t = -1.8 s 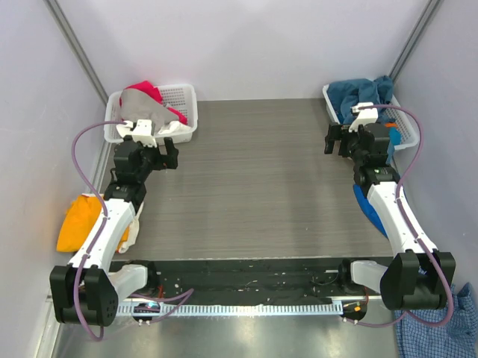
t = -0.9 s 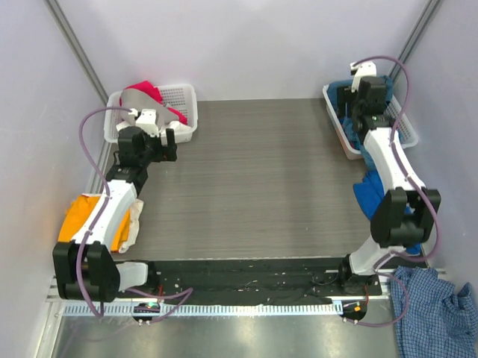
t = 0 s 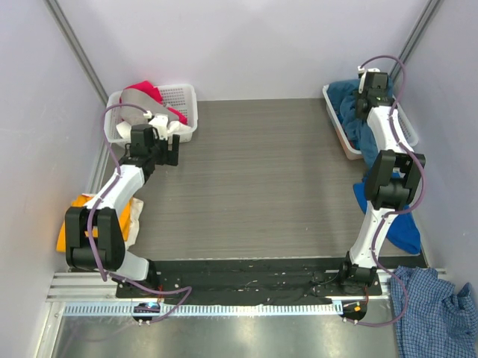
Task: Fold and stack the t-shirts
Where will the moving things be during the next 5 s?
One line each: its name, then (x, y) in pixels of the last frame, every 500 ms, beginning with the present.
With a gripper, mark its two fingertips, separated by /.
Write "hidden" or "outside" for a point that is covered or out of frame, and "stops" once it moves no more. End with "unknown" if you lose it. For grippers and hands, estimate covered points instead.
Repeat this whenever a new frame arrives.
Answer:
dark teal t-shirt: (361, 112) (359, 99) (280, 159) (253, 188) (258, 189) (258, 189) (258, 189) (258, 189) (259, 190) (261, 191) (262, 183)
robot's left gripper: (155, 151)/(177, 155) (152, 148)/(175, 151) (149, 144)/(172, 148) (149, 145)/(173, 150) (165, 174)/(184, 185) (177, 195)/(191, 211) (180, 204)/(193, 218) (180, 206)/(194, 220) (182, 203)/(196, 216) (186, 210)/(191, 215) (185, 201)/(185, 201)
robot's right gripper: (364, 114)/(364, 114) (339, 66)/(339, 65) (286, 105)/(286, 104) (283, 154)/(293, 142) (287, 178)/(298, 164) (278, 228)/(284, 214) (277, 241)/(282, 226) (279, 251)/(282, 236) (283, 252)/(285, 240) (284, 246)/(284, 246) (288, 226)/(288, 226)

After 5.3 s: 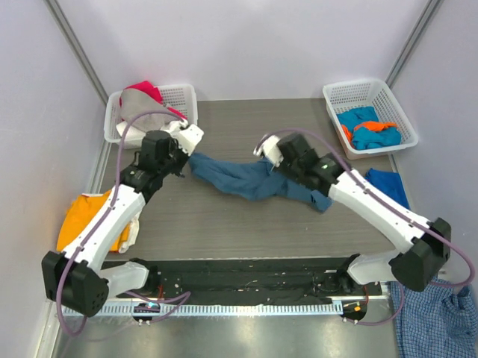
dark teal t-shirt: (263, 177) (256, 138) (247, 110) (252, 127) (258, 96) (247, 73) (257, 90) (267, 104) (265, 41) (252, 136) (255, 165)
robot's left gripper: (183, 156)/(183, 156) (163, 102)/(163, 102) (148, 68)/(148, 68) (133, 72)/(133, 72) (162, 20)/(162, 20) (121, 24)/(121, 24) (119, 26)/(119, 26) (172, 13)/(172, 13) outside (172, 131)/(172, 131) (178, 202)/(178, 202)
robot's right gripper: (295, 167)/(295, 167) (348, 94)/(348, 94) (361, 65)/(361, 65) (385, 78)/(385, 78) (368, 29)/(368, 29) (389, 33)/(389, 33) (406, 39)/(406, 39) (387, 25)/(387, 25) (407, 12)/(407, 12) (365, 136)/(365, 136) (343, 202)/(343, 202)

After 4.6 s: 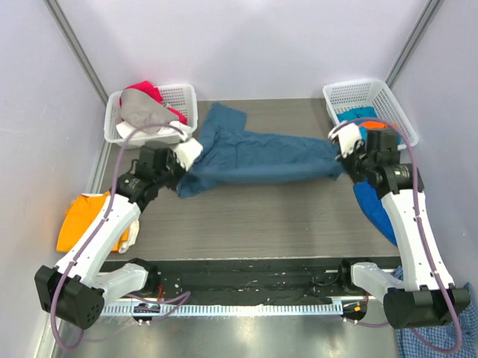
dark teal t-shirt: (254, 154) (255, 170) (250, 184) (245, 190) stops
robot's left gripper: (181, 173)/(181, 173) (177, 205)/(177, 205) (168, 220)/(168, 220) (151, 216)/(156, 237) (177, 169)/(190, 190) (209, 128)/(222, 146) (211, 130)/(223, 148) (208, 127)/(220, 145) (206, 125)/(218, 143) (209, 110)/(223, 126) (210, 112)/(226, 124)
robot's right gripper: (349, 168)/(349, 168) (343, 211)/(343, 211) (343, 226)/(343, 225) (346, 235)/(352, 224) (337, 184)/(350, 176) (329, 172)/(341, 166) (334, 166)/(344, 161) (334, 169)/(344, 165) (333, 168)/(338, 166) (335, 166)/(335, 166) (338, 170)/(338, 170)

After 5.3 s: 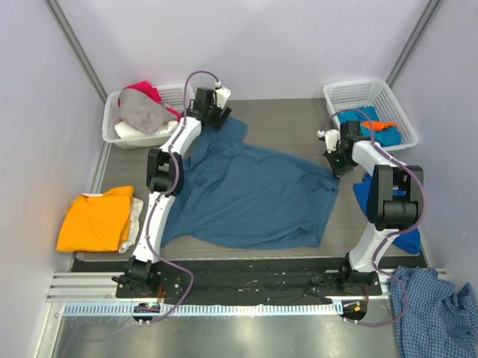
dark teal t-shirt: (243, 193) (244, 192) (245, 192) (248, 183) (251, 167) (252, 167) (254, 161) (260, 117) (225, 68) (235, 139) (253, 105)
robot's left gripper: (206, 113)/(221, 123) (212, 119)/(219, 124) (216, 124)/(216, 124) (209, 103)/(209, 103) (186, 67)/(186, 67) (128, 81)/(128, 81) (124, 63)/(124, 63) (159, 33)/(159, 33) (63, 16)/(63, 16) (68, 58)/(68, 58) outside
robot's right gripper: (337, 176)/(337, 176) (341, 168)/(341, 168) (344, 165)/(344, 165) (346, 158)/(346, 158) (361, 101)/(361, 101) (391, 130)/(391, 130) (404, 108)/(404, 108) (393, 63)/(393, 63) (426, 72)/(426, 72) (443, 101)/(443, 101) (410, 42)/(410, 42)

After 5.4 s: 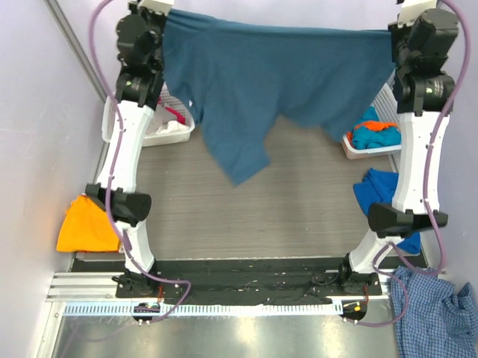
dark teal t-shirt: (265, 81) (221, 98) (261, 167) (260, 177) (258, 184) stops
robot's left gripper: (140, 0)/(140, 0) (125, 52)/(125, 52) (189, 185)/(189, 185) (181, 217)/(181, 218) (169, 237)/(171, 244) (187, 210)/(195, 229) (198, 213)/(205, 230) (201, 205)/(207, 220) (203, 210)/(205, 215) (202, 218)/(202, 218) (193, 239)/(193, 239)
robot's right gripper: (412, 34)/(412, 34) (396, 110)/(396, 110) (360, 192)/(360, 192) (356, 220)/(356, 219) (353, 242)/(360, 233) (346, 223)/(360, 211) (346, 219)/(359, 208) (346, 220)/(359, 209) (346, 224)/(359, 213) stops

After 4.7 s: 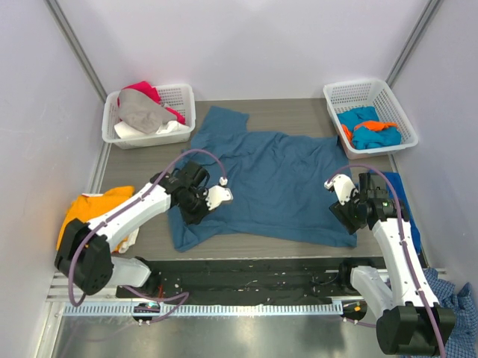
white basket with grey, red and white clothes: (149, 116) (149, 116) (149, 116) (149, 116) (149, 116) (149, 116) (149, 116) (149, 116) (140, 115) (135, 117) (125, 122)
robot's left gripper: (199, 223)/(199, 223) (191, 242)/(191, 243) (203, 246)/(203, 251) (201, 225)/(203, 243) (189, 148)/(205, 167) (205, 122)/(222, 137) (200, 108)/(218, 120) (185, 109)/(199, 118) (182, 120)/(184, 122) (176, 130)/(177, 131) (141, 157)/(142, 159)
robot's right gripper: (346, 225)/(359, 214) (346, 226)/(358, 215) (348, 223)/(361, 212) (346, 209)/(360, 199) (343, 175)/(359, 168) (331, 159)/(345, 154) (328, 156)/(342, 151) (328, 165)/(341, 159) (328, 170)/(341, 164) stops

